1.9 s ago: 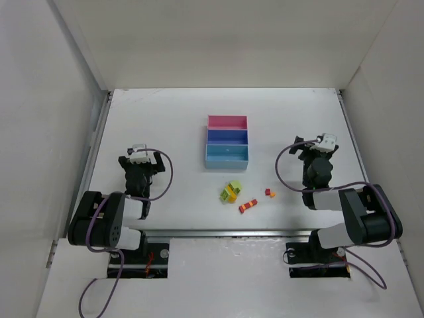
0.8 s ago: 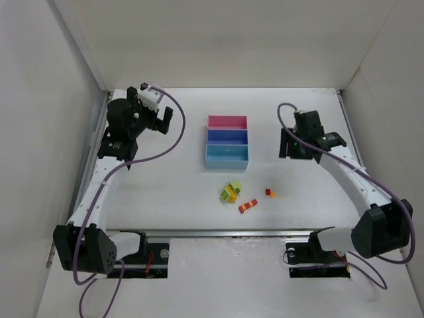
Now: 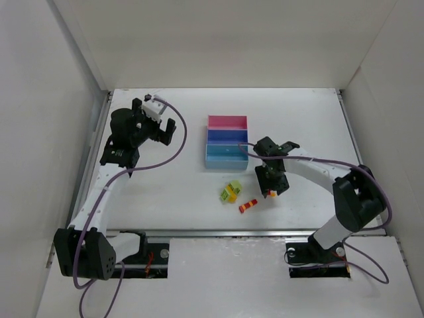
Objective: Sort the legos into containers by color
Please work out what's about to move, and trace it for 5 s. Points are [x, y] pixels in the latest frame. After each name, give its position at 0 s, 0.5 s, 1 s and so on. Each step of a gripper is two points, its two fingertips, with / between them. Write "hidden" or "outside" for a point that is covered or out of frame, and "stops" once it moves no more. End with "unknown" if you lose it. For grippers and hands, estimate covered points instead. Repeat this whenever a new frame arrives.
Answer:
small orange lego: [272, 195] [273, 195] [273, 195] hidden hidden hidden [219, 126] stops
robot's left gripper: [153, 112]/[175, 126] [152, 112]/[175, 126] [151, 112]/[174, 125] [151, 111]/[173, 126] [151, 113]/[173, 128] [151, 115]/[173, 128] [150, 115]/[172, 128] [152, 116]/[174, 128] [158, 120]/[179, 134] stops
robot's right gripper: [266, 196]/[277, 194] [270, 197]/[279, 195] [271, 196]/[275, 196] [266, 172]/[270, 171] [227, 106]/[231, 105] [223, 120]/[229, 119] [220, 117]/[234, 114] [269, 170]/[281, 170] [264, 186]/[276, 186] [269, 188]/[269, 188] [255, 131]/[258, 131]

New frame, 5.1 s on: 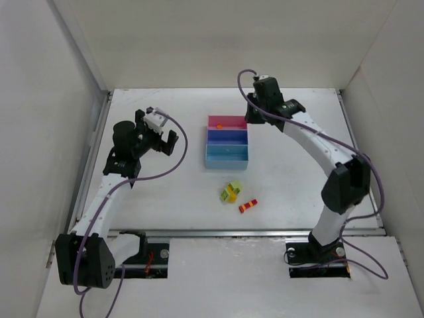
red and orange striped lego stack: [248, 206] [248, 206] [248, 206] [248, 206] [248, 206] hidden hidden hidden [246, 202] [244, 165] [239, 145]
red lego end piece: [254, 202] [254, 202] [254, 202] [254, 202] [254, 202] hidden hidden hidden hidden [250, 143] [246, 140]
robot's left gripper: [156, 122]/[178, 136] [157, 123]/[178, 138] [161, 125]/[180, 142] [226, 121]/[233, 141] [258, 178]/[257, 196] [250, 194]/[251, 208] [250, 202]/[252, 212] [251, 203]/[252, 208] [249, 206]/[249, 209] [251, 158]/[252, 161] [240, 140]/[242, 144]
robot's right gripper: [247, 118]/[250, 118] [227, 132]/[231, 131] [223, 131]/[236, 128] [267, 116]/[286, 119] [282, 125]/[303, 132] [285, 135]/[306, 142] [285, 140]/[307, 146] [288, 140]/[309, 147] [288, 140]/[309, 147] [281, 107]/[301, 110] [248, 132]/[253, 132]

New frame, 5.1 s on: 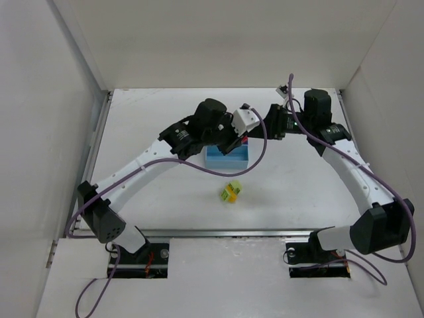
red and orange striped lego stack: [237, 144] hidden hidden hidden [195, 149] [192, 149] [188, 150] [187, 150] [188, 148] stops
robot's left gripper: [239, 140]/[241, 143] [238, 141]/[240, 144] [238, 139]/[240, 143] [219, 143]/[221, 146] [198, 141]/[201, 143] [190, 143]/[193, 145] [188, 142]/[191, 144] [189, 142]/[192, 144] [190, 138]/[193, 140] stops
robot's right gripper: [248, 134]/[252, 134] [240, 137]/[244, 137] [240, 137]/[241, 137] [251, 133]/[252, 133] [231, 129]/[234, 129] [230, 129]/[233, 129] [231, 130]/[234, 129] [232, 130]/[234, 130] [232, 119]/[235, 119] [234, 116]/[237, 115] [233, 132]/[236, 132]

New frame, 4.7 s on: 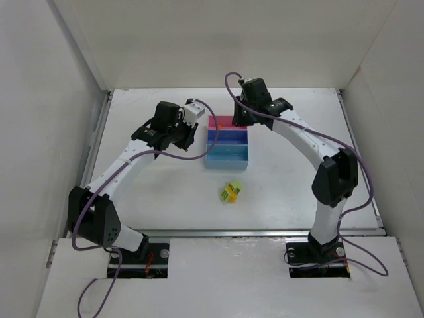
red lego end piece: hidden [235, 136] [232, 138] [232, 138] [232, 137] [232, 137] [232, 137] [232, 136] [232, 136] [231, 140] [222, 141]
robot's right gripper: [234, 122]/[237, 122] [233, 135]/[236, 135] [231, 136]/[234, 135] [230, 136]/[233, 136] [230, 135]/[233, 135] [231, 135]/[233, 135] [231, 135]/[234, 134] [231, 135]/[234, 134] [231, 135]/[234, 134] [227, 133]/[235, 132] [224, 133]/[238, 131]

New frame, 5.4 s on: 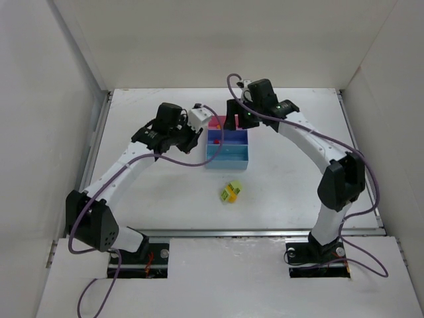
red and orange striped lego stack: [190, 149] hidden hidden hidden [189, 189] [191, 176] [204, 143] [213, 135] [216, 138] [210, 142] [201, 150]
orange lego segment: hidden hidden hidden hidden [193, 187] [195, 172] [209, 137] [219, 130] [222, 133] [227, 130] [234, 123]
robot's left gripper: [195, 141]/[197, 144] [190, 184]/[192, 187] [191, 180]/[196, 193] [182, 184]/[187, 196] [186, 185]/[189, 190] [190, 176]/[191, 179] [208, 129]/[210, 133] [215, 129]/[217, 132] [217, 132]/[219, 136] [215, 134]/[217, 137] [202, 145]/[204, 147]
robot's right gripper: [225, 127]/[239, 125] [236, 126]/[252, 124] [240, 126]/[256, 124] [241, 127]/[257, 125] [242, 131]/[258, 129] [242, 129]/[257, 127] [237, 122]/[249, 121] [223, 121]/[229, 121] [218, 128]/[220, 128] [221, 128]/[222, 128] [232, 111]/[234, 112]

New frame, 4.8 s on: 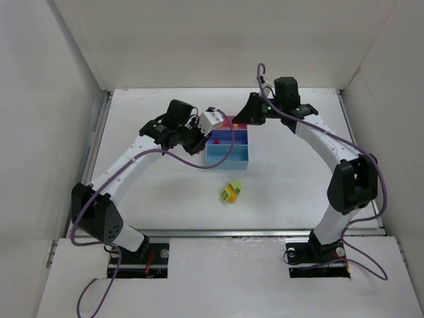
red and orange striped lego stack: [201, 150] [201, 150] [200, 151] [200, 152] hidden hidden hidden [189, 191] [199, 153] [204, 141] [204, 142]
robot's left gripper: [202, 145]/[204, 148] [201, 145]/[203, 148] [201, 146]/[203, 149] [199, 152]/[201, 155] [189, 189]/[191, 191] [187, 183]/[194, 196] [185, 188]/[190, 196] [186, 189]/[189, 193] [197, 150]/[199, 155] [202, 140]/[204, 144] [202, 140]/[205, 144]
robot's right gripper: [233, 121]/[234, 121] [231, 116]/[234, 116] [227, 123]/[234, 123] [226, 125]/[238, 125] [233, 127]/[245, 126] [235, 126]/[247, 125] [235, 126]/[248, 125] [234, 128]/[247, 126] [224, 132]/[233, 131] [213, 135]/[218, 133] [206, 135]/[209, 135]

